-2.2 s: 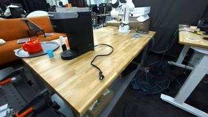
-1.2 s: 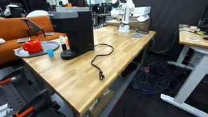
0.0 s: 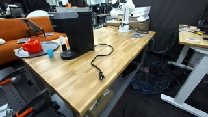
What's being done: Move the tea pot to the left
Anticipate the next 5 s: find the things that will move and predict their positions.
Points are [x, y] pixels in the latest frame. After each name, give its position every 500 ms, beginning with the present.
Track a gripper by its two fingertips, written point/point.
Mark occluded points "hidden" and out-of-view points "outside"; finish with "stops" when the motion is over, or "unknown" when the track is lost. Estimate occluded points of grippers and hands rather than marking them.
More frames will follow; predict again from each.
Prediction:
gripper: outside outside outside outside outside [0, 29]/outside [5, 34]/outside [4, 34]/outside [10, 37]/outside [23, 43]/[6, 41] [27, 44]/[12, 43]

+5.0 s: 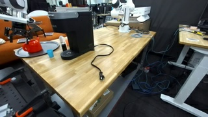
red teapot: [32, 46] [32, 46] [32, 46] [32, 46] [32, 46] [32, 46] [32, 46] [33, 45] [34, 42] [35, 40] [35, 39]
gripper: [27, 44]/[12, 43] [29, 46]/[14, 44] [29, 45]/[14, 44] [29, 45]/[14, 44] [29, 45]/[14, 44] [29, 46]/[16, 45] [29, 47]/[18, 46] [28, 51]/[24, 50] [29, 48]/[27, 48] [32, 45]/[29, 45] [29, 45]/[27, 45]

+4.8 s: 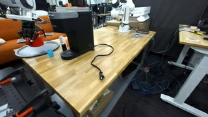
red teapot: [35, 40] [34, 38] [34, 37] [35, 35] [36, 33] [37, 33] [38, 35] [40, 35] [40, 35] stops
gripper: [30, 45]/[28, 45] [27, 42]/[25, 42] [25, 42]/[24, 42] [26, 38]/[24, 38] [25, 37]/[24, 36] [25, 37]/[24, 37] [27, 38]/[26, 37] [28, 38]/[28, 37] [29, 37]/[29, 37] [29, 36]/[30, 36] [30, 36]/[31, 35]

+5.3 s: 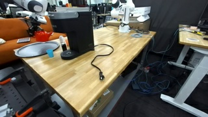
red teapot: [42, 36] [42, 35] [42, 36] [43, 37] [47, 40] stops
gripper: [31, 37]/[32, 36] [31, 35]/[32, 34] [31, 37]/[32, 36] [31, 37]/[32, 36] [37, 41]/[37, 41] [38, 42]/[39, 41] [37, 42]/[40, 40] [33, 41]/[37, 38] [31, 37]/[35, 34] [22, 34]/[25, 30] [10, 30]/[15, 26]

